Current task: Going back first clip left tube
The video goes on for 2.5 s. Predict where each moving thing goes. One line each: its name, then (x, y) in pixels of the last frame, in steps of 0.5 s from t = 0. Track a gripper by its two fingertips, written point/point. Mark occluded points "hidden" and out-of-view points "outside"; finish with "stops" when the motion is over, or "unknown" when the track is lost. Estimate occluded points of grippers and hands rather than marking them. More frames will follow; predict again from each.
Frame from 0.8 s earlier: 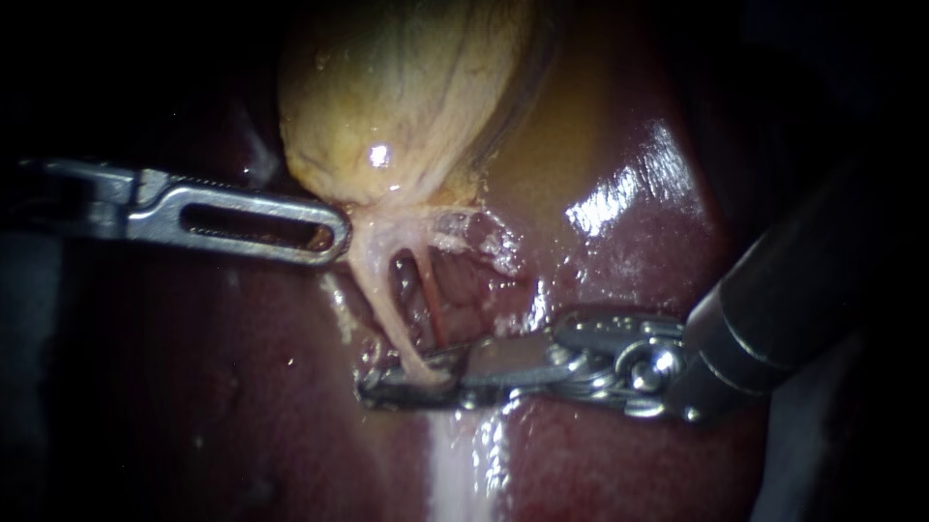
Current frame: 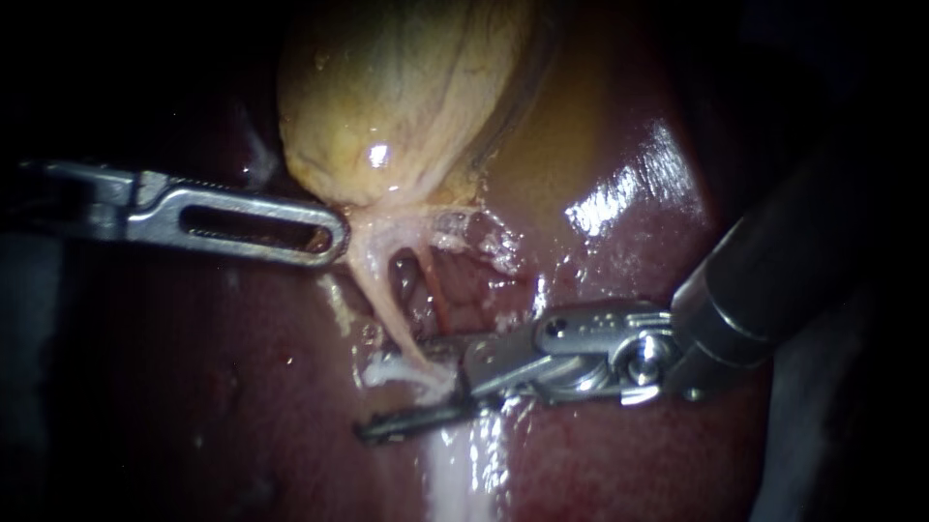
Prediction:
left gripper: (347, 241)/(345, 232) (346, 241)/(344, 232) (345, 241)/(344, 232) (345, 242)/(344, 233) (374, 243)/(374, 233) (402, 244)/(404, 233)
right gripper: (367, 361)/(357, 432) (385, 339)/(378, 420) (444, 325)/(441, 412) (529, 267)/(521, 359) (552, 254)/(546, 347) (557, 254)/(555, 348)

